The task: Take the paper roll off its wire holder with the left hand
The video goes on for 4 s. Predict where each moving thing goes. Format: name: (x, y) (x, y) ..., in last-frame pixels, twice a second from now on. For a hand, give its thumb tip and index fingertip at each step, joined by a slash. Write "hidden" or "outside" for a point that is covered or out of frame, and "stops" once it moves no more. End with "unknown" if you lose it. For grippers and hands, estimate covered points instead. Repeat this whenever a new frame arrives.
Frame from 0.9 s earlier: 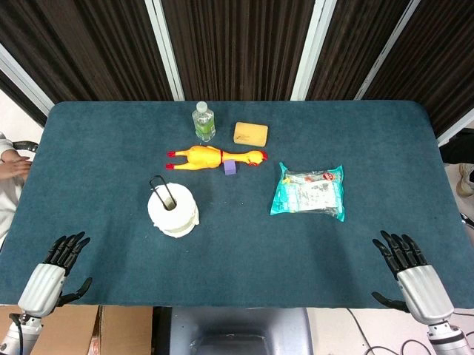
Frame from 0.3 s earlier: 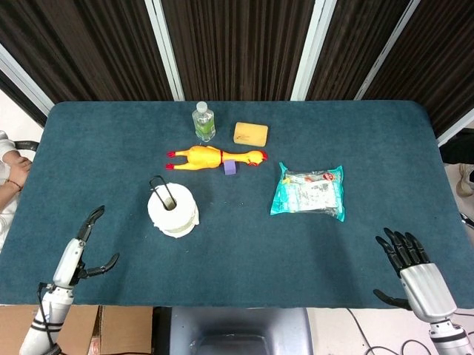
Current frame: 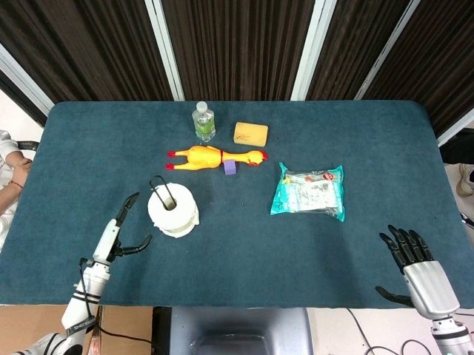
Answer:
white paper roll: (173, 210) (173, 210) (176, 209) (169, 189) (136, 143) (111, 166) (116, 196) (120, 203) (120, 203)
left robot hand: (150, 236)/(138, 193) (171, 229)/(158, 189) (173, 222)/(165, 189) (164, 206)/(154, 170) (131, 166)/(109, 121) (109, 184)/(89, 146) (116, 211)/(101, 179) (122, 214)/(104, 178) (73, 257)/(56, 216)
right robot hand: (376, 288)/(380, 234) (378, 286)/(383, 232) (381, 285)/(388, 231) (383, 287)/(390, 232) (379, 289)/(384, 235) (377, 292)/(380, 237) (376, 294)/(380, 240) (376, 297)/(378, 242) (376, 297)/(376, 243)

